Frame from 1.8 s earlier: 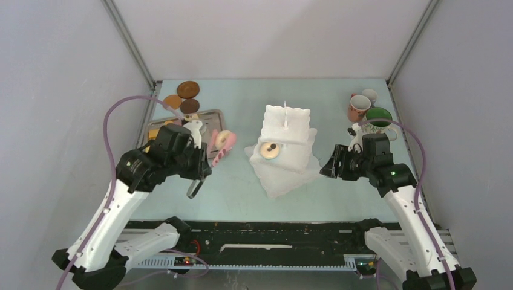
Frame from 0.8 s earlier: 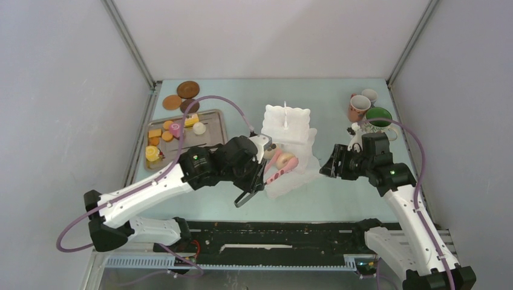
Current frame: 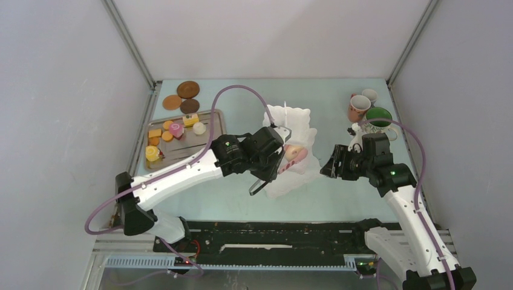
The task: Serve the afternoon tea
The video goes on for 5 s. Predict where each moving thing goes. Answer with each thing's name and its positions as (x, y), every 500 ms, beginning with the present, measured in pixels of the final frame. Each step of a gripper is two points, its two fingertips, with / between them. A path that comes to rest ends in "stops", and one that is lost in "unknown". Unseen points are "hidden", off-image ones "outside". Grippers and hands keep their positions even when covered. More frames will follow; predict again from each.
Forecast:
pink-tipped metal tongs: (279, 170) (279, 170) (279, 170) (279, 168) (280, 167) (286, 192) (293, 218) (294, 220) (294, 220) (294, 219) (290, 215)
robot's left gripper: (270, 173)/(275, 176) (269, 173)/(275, 177) (267, 172)/(275, 177) (266, 170)/(275, 177) (267, 167)/(276, 173) (267, 164)/(277, 170) (260, 166)/(275, 176) (262, 188)/(276, 200) (282, 201)/(291, 215) (291, 210)/(295, 216) (291, 209)/(291, 210)

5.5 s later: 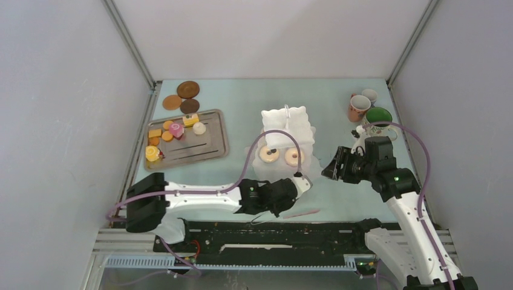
pink-tipped metal tongs: (286, 211) (252, 198) (230, 184) (233, 180) (234, 179) (234, 179) (234, 179) (225, 170) (215, 161) (183, 143) (171, 141)
robot's left gripper: (283, 202)/(283, 202) (241, 191)/(241, 191) (222, 180)/(222, 180) (218, 176)/(230, 173) (222, 181)/(243, 181) (221, 183)/(241, 185) (230, 182)/(241, 182) (228, 184)/(237, 184) (213, 165)/(223, 163) (183, 148)/(191, 144) (167, 146)/(172, 140)

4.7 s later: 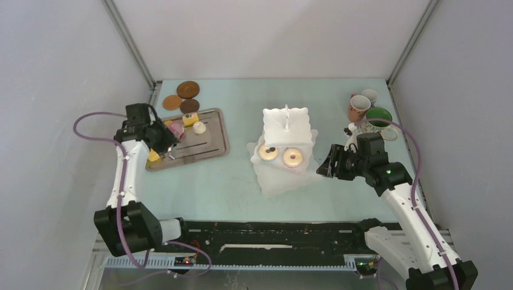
pink-tipped metal tongs: (172, 141) (171, 140) (171, 140) (172, 139) (174, 139) (176, 144) (183, 150) (215, 162) (237, 158) (245, 153) (248, 151)
pink swirl cake: (176, 129) (176, 129) (176, 129) (176, 128) (176, 127) (179, 133) (188, 138) (228, 147) (255, 146) hidden hidden
robot's left gripper: (173, 147)/(179, 142) (169, 147)/(173, 140) (172, 148)/(176, 139) (175, 147)/(178, 139) (177, 144)/(179, 139) (176, 145)/(178, 141) (182, 156)/(185, 153) (212, 170)/(215, 167) (234, 167)/(236, 165) (245, 160)/(247, 158) (246, 159)/(249, 157)

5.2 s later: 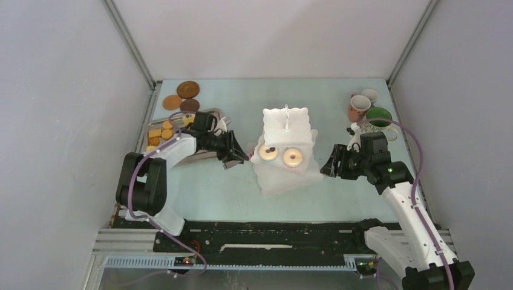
pink-tipped metal tongs: (248, 151) (246, 153) (241, 153) (217, 149) (186, 127) (186, 123) (193, 123) (195, 124) (197, 125) (196, 127) (206, 146)
small round white pastry: hidden hidden hidden (199, 128) (199, 128) (199, 128) (199, 128) (199, 128) (200, 128) (199, 130) (212, 140)
robot's left gripper: (245, 161)/(248, 159) (243, 163)/(247, 160) (237, 161)/(242, 158) (214, 157)/(219, 154) (180, 133)/(188, 130) (181, 131)/(189, 129) (188, 128)/(196, 127) (189, 130)/(197, 129) (191, 133)/(199, 132) (193, 133)/(197, 132) (203, 151)/(207, 151)

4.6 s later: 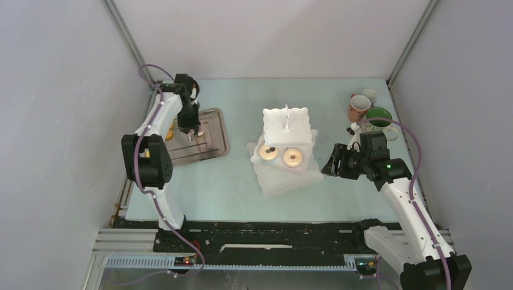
pink-tipped metal tongs: (196, 127) (213, 152) (236, 174) (263, 183) (274, 189) (278, 191) (278, 190) (273, 188) (251, 188) (218, 171) (188, 138)
small round white pastry: (198, 131) (220, 145) (248, 162) (276, 173) (288, 177) (291, 175) stops
robot's left gripper: (192, 135)/(197, 134) (206, 160)/(210, 160) (234, 180)/(238, 180) (260, 188)/(264, 189) (269, 193)/(273, 195) (274, 194)/(278, 196) (271, 191)/(279, 195) (269, 187)/(277, 191) (246, 195)/(254, 199) (210, 173)/(219, 172) (185, 145)/(193, 141)
robot's right gripper: (323, 171)/(334, 172) (323, 171)/(334, 172) (324, 170)/(337, 172) (324, 168)/(345, 171) stops

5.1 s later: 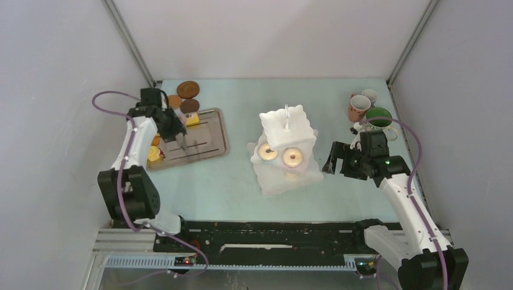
pink-tipped metal tongs: (180, 128) (177, 116) (178, 115) (180, 122) (185, 124) (183, 123) (177, 124) (176, 126) (182, 129) (186, 130) (188, 130)
robot's left gripper: (178, 138)/(185, 133) (176, 121)/(181, 116) (178, 120)/(182, 115) (182, 128)/(186, 123) (187, 134)/(191, 129) (197, 136)/(201, 131) (171, 132)/(178, 130) (171, 134)/(179, 133) (177, 134)/(185, 134) (180, 136)/(186, 136) (184, 136)/(191, 136)

